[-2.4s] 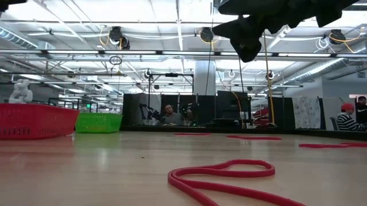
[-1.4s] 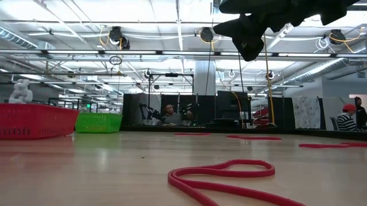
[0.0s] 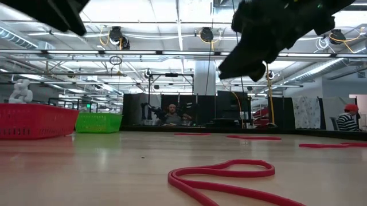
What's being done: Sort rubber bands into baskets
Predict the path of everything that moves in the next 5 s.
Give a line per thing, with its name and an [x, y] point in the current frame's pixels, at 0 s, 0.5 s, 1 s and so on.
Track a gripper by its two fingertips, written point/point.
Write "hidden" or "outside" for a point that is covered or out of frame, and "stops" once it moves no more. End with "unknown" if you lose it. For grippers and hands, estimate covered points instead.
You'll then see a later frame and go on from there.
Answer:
red rubber band: [253, 138] [253, 138] [253, 138] [241, 124] [209, 88] [209, 55] [231, 42] [240, 48] [235, 48] [213, 56] [208, 50]
robot's left gripper: [85, 34]/[69, 31] [118, 26]/[112, 21] [115, 20]/[106, 12] [114, 19]/[105, 10] [125, 10]/outside [173, 8]/outside [207, 14]/outside [214, 9]/outside outside [208, 15]/outside [206, 32]/[209, 4]
robot's right gripper: [220, 69]/[219, 77] [236, 116]/[240, 117] [237, 142]/[241, 142] [238, 123]/[238, 123] [214, 57]/[214, 57] [212, 17]/[212, 17] outside [228, 2]/[228, 2] [234, 4]/[234, 4] [225, 9]/[225, 9] [221, 2]/[221, 2]

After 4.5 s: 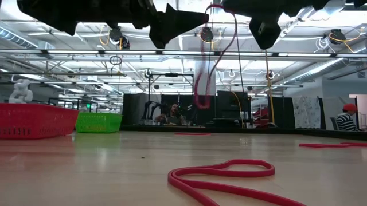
red rubber band: [213, 56] [208, 50] [224, 51] [173, 58] [123, 64] hidden hidden hidden hidden hidden hidden
robot's left gripper: [208, 15]/outside [206, 32]/[209, 4] [207, 22]/[207, 18] [196, 9]/[196, 8] [116, 27]/[116, 27] outside outside outside outside outside [121, 14]/[108, 1]
robot's right gripper: [225, 9]/[225, 9] [221, 2]/[221, 2] [221, 3]/[221, 3] outside/[220, 5] outside outside outside outside outside outside outside/[339, 45]

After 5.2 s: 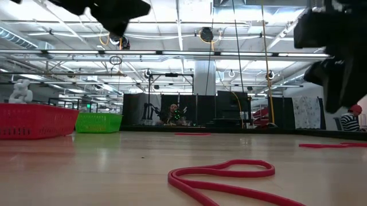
robot's left gripper: [148, 8]/outside [165, 20]/[151, 2] [163, 19]/[148, 2] [164, 19]/[149, 2] [164, 20]/[149, 3] [166, 16]/outside [166, 16]/[151, 0] [166, 16]/[151, 0] [163, 23]/[148, 8] [163, 24]/[148, 9] [168, 18]/[153, 2]
robot's right gripper: [348, 106]/[333, 112] [331, 125]/[320, 124] [341, 154]/[331, 152] [327, 124]/[319, 125] outside outside outside outside outside outside outside

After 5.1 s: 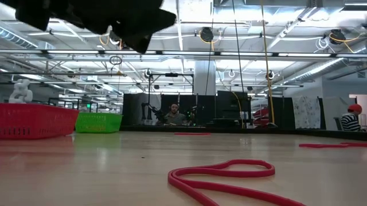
dark green rubber band: hidden [290, 4] [269, 10] [242, 15] [241, 17] hidden [39, 65] [18, 86] hidden hidden hidden
robot's left gripper: [173, 18]/[159, 1] [225, 16]/outside outside outside outside [183, 15]/[183, 14] [63, 67]/[63, 67] [42, 93]/[43, 93] [34, 93]/[35, 93] [30, 90]/[32, 91] [86, 64]/[87, 61]
robot's right gripper: outside outside outside outside outside outside outside/[239, 3] outside/[239, 3] outside/[238, 2] outside/[239, 3] [262, 13]/[257, 24]

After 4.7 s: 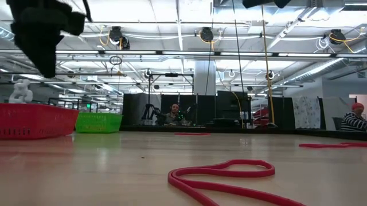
red rubber band: [334, 145] [334, 145] [334, 145] [334, 145] [334, 145] [335, 144] [318, 135] [247, 85] [212, 38] [201, 35] [202, 38]
robot's left gripper: [49, 79]/[52, 77] [117, 46]/[116, 41] [138, 34]/[132, 24] [144, 32]/[138, 20] [142, 31]/[133, 17] [138, 27]/[128, 12] [138, 26]/[128, 10] [142, 29]/[132, 13] [186, 35]/[181, 19] [209, 13]/outside [215, 9]/outside
robot's right gripper: outside/[244, 5] [276, 34]/[272, 43] [305, 109]/[303, 108] [309, 129]/[305, 126] [326, 135]/[313, 132] [338, 155]/[326, 152] [331, 149]/[331, 149] [246, 65]/[246, 65] outside outside outside

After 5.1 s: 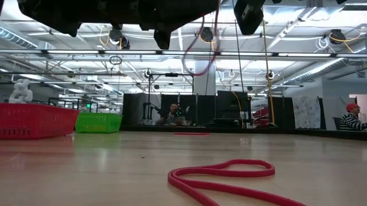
red rubber band: [202, 38] hidden [7, 25] hidden hidden hidden hidden hidden hidden hidden hidden
red rubber band: [232, 183] [232, 183] [232, 183] [232, 183] [232, 183] [232, 183] [232, 183] [232, 183] [232, 183] [222, 177] [172, 146]
robot's left gripper: [216, 5]/[216, 1] outside outside outside outside outside outside outside [247, 48]/[247, 31] [218, 143]/[217, 147] [212, 182]/[210, 193]

